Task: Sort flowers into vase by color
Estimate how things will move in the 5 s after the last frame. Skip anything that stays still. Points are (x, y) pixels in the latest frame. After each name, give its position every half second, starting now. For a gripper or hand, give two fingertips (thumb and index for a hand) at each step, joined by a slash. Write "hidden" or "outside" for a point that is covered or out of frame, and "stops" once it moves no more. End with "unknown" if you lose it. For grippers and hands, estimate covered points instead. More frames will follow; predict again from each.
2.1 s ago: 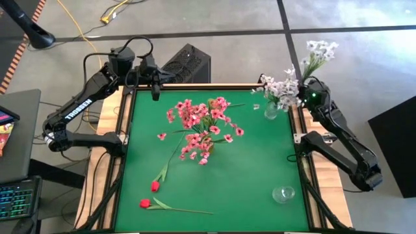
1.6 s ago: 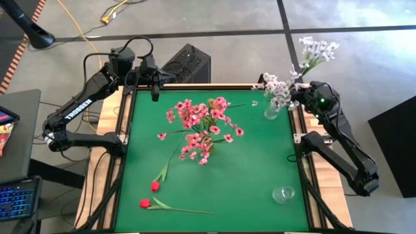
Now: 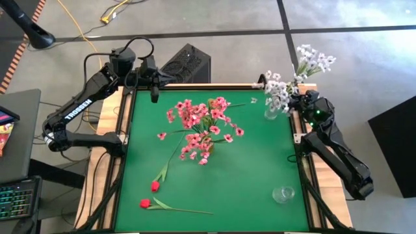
white flower sprig: (307, 72) (301, 75) (293, 80) stops
robot's right gripper: (287, 89)/(288, 89) (284, 93)/(284, 93) (277, 98)/(278, 98) (278, 100)/(279, 100) (277, 100)/(280, 99) (280, 97)/(283, 96) (286, 95)/(290, 94) (293, 93)/(297, 92) (310, 86)/(315, 84) (325, 81)/(327, 77) (305, 81)/(306, 77)

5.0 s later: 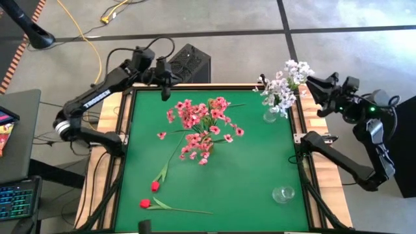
red tulip: (213, 107) (213, 107) (213, 107) (213, 107) (213, 107) (213, 107) (213, 105) (213, 91) (212, 70) (205, 56) (198, 57)
hand on the left: outside outside outside outside outside outside outside (173, 229)/(164, 222) (171, 228)/(154, 226) outside outside
robot's left gripper: (182, 82)/(182, 82) (194, 79)/(194, 79) (205, 85)/(205, 86) (209, 96)/(211, 102) (206, 105)/(207, 111) (201, 108)/(202, 114) (200, 110)/(201, 112) (204, 95)/(204, 95) (202, 70)/(202, 70) (192, 59)/(192, 59) (189, 64)/(189, 64)
robot's right gripper: (305, 81)/(306, 77) (309, 81)/(310, 76) (307, 82)/(308, 77) (299, 79)/(301, 75) (292, 84)/(293, 80) (288, 94)/(288, 89) (287, 96)/(287, 91) (293, 90)/(293, 84) (291, 86)/(291, 80) (272, 83)/(271, 76) (246, 75)/(248, 68)

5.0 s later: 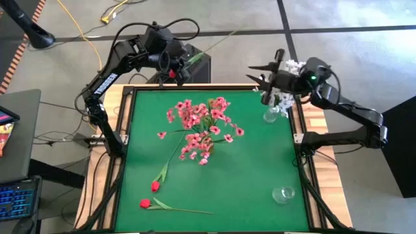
red tulip: (198, 57) (200, 61) (200, 65) (203, 69) (206, 72) (210, 75) (211, 76) (211, 78) (213, 72) (229, 60) (254, 63)
hand on the right: outside outside outside (277, 231)/(289, 224) (276, 230)/(289, 224) (275, 231)/(288, 225) (276, 233)/(284, 228) (275, 233)/(279, 229) (276, 233)/(282, 228) (277, 232)/(285, 227) outside
robot's left gripper: (189, 64)/(189, 64) (191, 70)/(191, 70) (192, 72)/(192, 72) (196, 79)/(196, 79) (198, 79)/(198, 79) (202, 84)/(202, 84) (201, 84)/(201, 84) (202, 85)/(202, 85) (197, 71)/(201, 78) (174, 41)/(179, 49) (177, 43)/(180, 52)
robot's right gripper: (246, 75)/(248, 68) (228, 67)/(229, 62) (220, 61)/(221, 56) (223, 55)/(224, 51) (221, 60)/(222, 56) (221, 65)/(221, 61) (219, 68)/(219, 65) (218, 68)/(218, 67) (219, 68)/(219, 67) (228, 57)/(228, 56) (261, 64)/(261, 64)

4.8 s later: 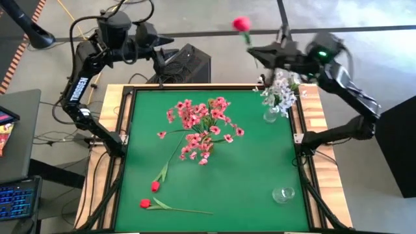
red tulip: (251, 49) (259, 83) (267, 117) (274, 146) (278, 164) (283, 175) (282, 177) (281, 179) (279, 182) stops
robot's left gripper: (174, 42)/(178, 51) (180, 48)/(183, 56) (174, 60)/(176, 66) (170, 65)/(173, 69) (171, 62)/(173, 66) (170, 61)/(172, 64) (169, 60)/(172, 63) stops
robot's right gripper: (246, 51)/(247, 50) (266, 108)/(265, 107) (272, 144)/(272, 143) (273, 161)/(272, 160) (281, 177)/(280, 176) (283, 181)/(283, 180) (282, 182)/(282, 182) (283, 184)/(282, 183) (280, 188)/(280, 187) stops

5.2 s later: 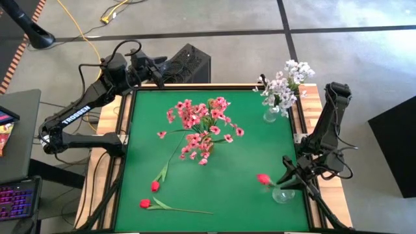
red tulip: (274, 185) (283, 192) stops
red tulip: (166, 166) (166, 166) (166, 166) (166, 166) (166, 166) (166, 166) (166, 166) (162, 160) (140, 133) (129, 102) (152, 88)
robot's left gripper: (167, 58)/(170, 61) (166, 61)/(169, 65) (153, 100)/(156, 103) (161, 135)/(164, 138) (167, 145)/(170, 147) (170, 149)/(173, 152) (171, 155)/(174, 158) (170, 156)/(170, 156) (149, 122)/(149, 122) (130, 95)/(130, 95) (118, 46)/(118, 46)
robot's right gripper: (282, 189)/(278, 185) (294, 188)/(287, 183) (303, 156)/(295, 153) (305, 142)/(298, 136) (301, 140)/(295, 134) (298, 139)/(293, 134) (298, 139)/(293, 134) (298, 140)/(293, 134) (297, 141)/(292, 135) (297, 141)/(292, 135) (302, 135)/(302, 126)

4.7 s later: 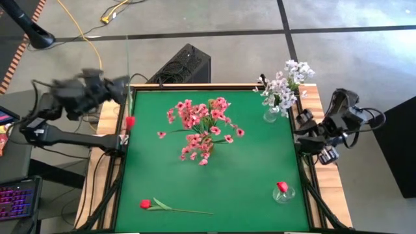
red tulip: (129, 91) (167, 87) (204, 85) (228, 92) (230, 93) (230, 95) (229, 97) (229, 98) (237, 101) (256, 107) (273, 114)
robot's left gripper: (131, 79)/(131, 79) (130, 35)/(130, 35) (211, 58)/(211, 58) (239, 74)/(239, 74) (237, 79)/(237, 79) (237, 79)/(237, 79) (236, 84)/(236, 84) (236, 86)/(236, 86) (236, 85)/(236, 85) (227, 63)/(228, 65) (207, 47)/(209, 52)
robot's right gripper: (299, 140)/(295, 133) (299, 126)/(302, 117) (278, 111)/(284, 105) (254, 92)/(257, 88) (239, 88)/(241, 86) (235, 91)/(235, 89) (231, 93)/(232, 92) (232, 91)/(232, 90) (231, 93)/(231, 93) (244, 97)/(244, 97) (267, 124)/(267, 124)

